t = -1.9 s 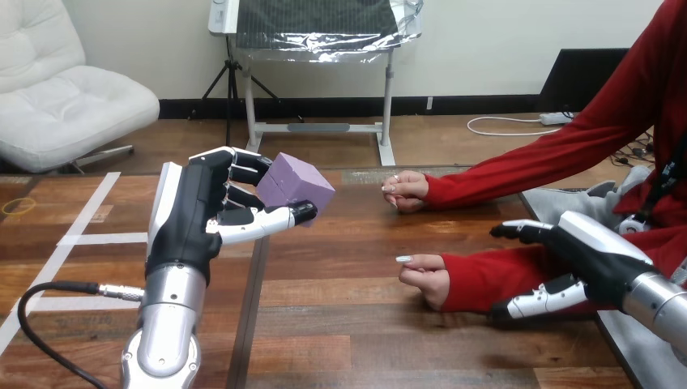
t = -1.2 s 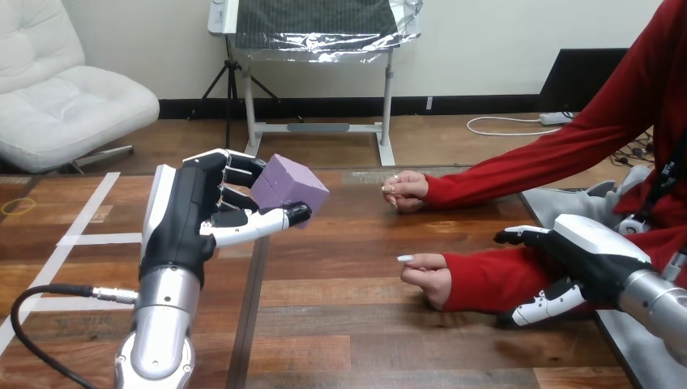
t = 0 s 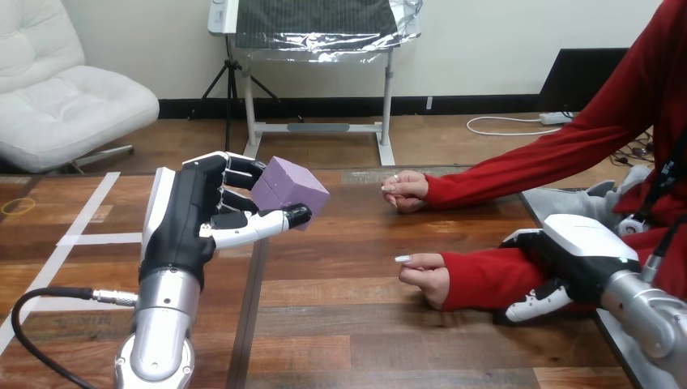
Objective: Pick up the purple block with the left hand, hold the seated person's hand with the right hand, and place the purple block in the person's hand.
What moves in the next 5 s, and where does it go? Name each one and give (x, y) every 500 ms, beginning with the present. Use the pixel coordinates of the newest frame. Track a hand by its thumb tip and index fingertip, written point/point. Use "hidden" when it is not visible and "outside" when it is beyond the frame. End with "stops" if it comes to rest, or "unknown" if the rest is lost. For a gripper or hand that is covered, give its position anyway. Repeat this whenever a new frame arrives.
purple block: (290, 192) (289, 193) (289, 194) (290, 194) (290, 194) (290, 194) (291, 194) (293, 198) (295, 202) (297, 203) (306, 201)
left robot hand: (310, 214)/(268, 170) (309, 214)/(267, 171) (310, 214)/(268, 171) (310, 215)/(268, 172) (310, 216)/(268, 172) (311, 216)/(269, 173) (312, 214)/(270, 172) (313, 217)/(272, 176) (314, 222)/(274, 181) (317, 222)/(276, 182) (325, 220)/(284, 181)
right robot hand: (495, 317)/(500, 246) (480, 313)/(493, 247) (471, 306)/(490, 247) (465, 301)/(489, 246) (469, 308)/(492, 248) (475, 310)/(497, 248) (480, 304)/(499, 241) (478, 292)/(498, 230) (472, 275)/(495, 215) (468, 259)/(493, 200) (462, 246)/(487, 186)
human hand on the right: (396, 259)/(412, 270) (395, 259)/(411, 270) (390, 255)/(408, 266) (387, 251)/(405, 263) (389, 249)/(406, 262) (393, 247)/(410, 261) (396, 239)/(412, 253) (395, 225)/(410, 240) (391, 206)/(400, 226) (389, 180)/(370, 226) (384, 168)/(349, 231)

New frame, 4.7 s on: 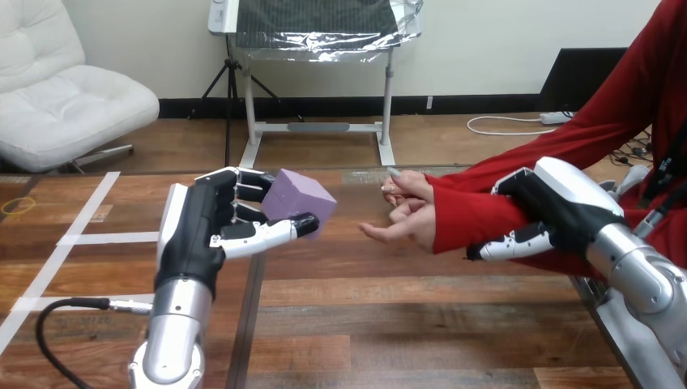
purple block: (298, 203) (311, 199) (323, 194) (333, 191) (344, 191) (357, 186) (369, 187) (378, 194) (383, 201) (383, 206) (381, 208)
left robot hand: (318, 222)/(277, 183) (330, 217)/(290, 177) (341, 212)/(301, 173) (352, 208)/(311, 171) (362, 208)/(322, 171) (374, 203)/(336, 165) (386, 204)/(348, 166) (395, 211)/(358, 173) (399, 217)/(362, 178) (398, 222)/(363, 184) (396, 223)/(361, 186)
right robot hand: (467, 253)/(492, 193) (459, 244)/(485, 184) (458, 242)/(483, 179) (456, 240)/(481, 175) (454, 240)/(480, 175) (452, 240)/(477, 175) (452, 242)/(476, 175) (452, 243)/(476, 177) stops
human hand on the right: (389, 170)/(359, 226) (379, 167)/(348, 239) (379, 161)/(341, 233) (379, 156)/(336, 229) (377, 157)/(337, 227) (379, 157)/(343, 222) (384, 159)/(352, 223) (388, 164)/(363, 226) (386, 170)/(371, 236) (384, 178)/(375, 246) (381, 178)/(376, 246)

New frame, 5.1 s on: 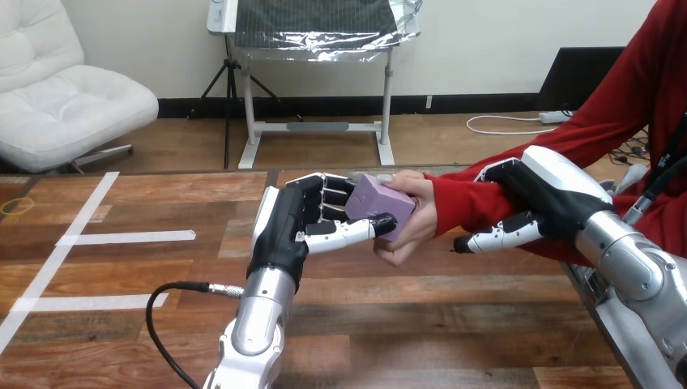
purple block: (380, 207) (379, 203) (380, 204) (381, 198) (382, 186) (381, 187) (376, 204) (372, 217) (372, 217) (377, 221) (388, 233)
left robot hand: (395, 222)/(361, 186) (395, 217)/(360, 182) (394, 217)/(362, 184) (395, 208)/(365, 176) (390, 180)/(362, 153) (368, 158)/(349, 140) (341, 152)/(337, 140) (317, 148)/(325, 140) (299, 151)/(319, 146) (283, 156)/(316, 155) (271, 164)/(313, 165)
right robot hand: (453, 245)/(476, 181) (453, 246)/(476, 183) (452, 247)/(476, 183) (447, 247)/(476, 183) (440, 241)/(473, 181) (436, 236)/(467, 182) (432, 239)/(459, 189) (428, 243)/(451, 197) (427, 240)/(442, 198) (432, 226)/(443, 182) (443, 199)/(459, 145)
human hand on the right: (380, 177)/(376, 245) (381, 172)/(374, 240) (381, 175)/(376, 240) (382, 171)/(376, 235) (386, 160)/(374, 222) (385, 161)/(374, 224) (378, 177)/(374, 240) (372, 190)/(375, 253) (372, 191)/(374, 252) (378, 195)/(377, 254) (392, 207)/(385, 264)

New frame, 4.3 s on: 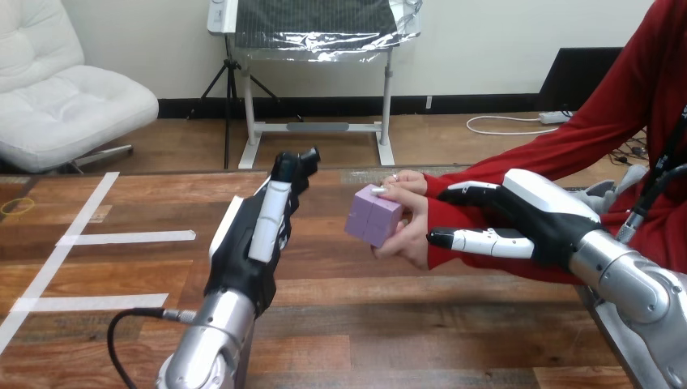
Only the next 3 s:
purple block: (372, 216) (384, 228) (395, 240) (402, 247) stops
left robot hand: (288, 154)/(317, 152) (276, 161)/(314, 161) (264, 168)/(312, 171) (247, 165)/(302, 168) (223, 148)/(283, 144) (199, 130)/(263, 120) (194, 119)/(252, 97)
right robot hand: (427, 236)/(437, 197) (438, 210)/(453, 159) (450, 183)/(468, 122) (470, 171)/(474, 105) (504, 180)/(466, 116) (537, 188)/(458, 128) (548, 210)/(454, 155)
human hand on the right: (372, 190)/(374, 250) (386, 202)/(381, 260) (400, 214)/(389, 270) (410, 222)/(395, 276) (414, 223)/(396, 276) stops

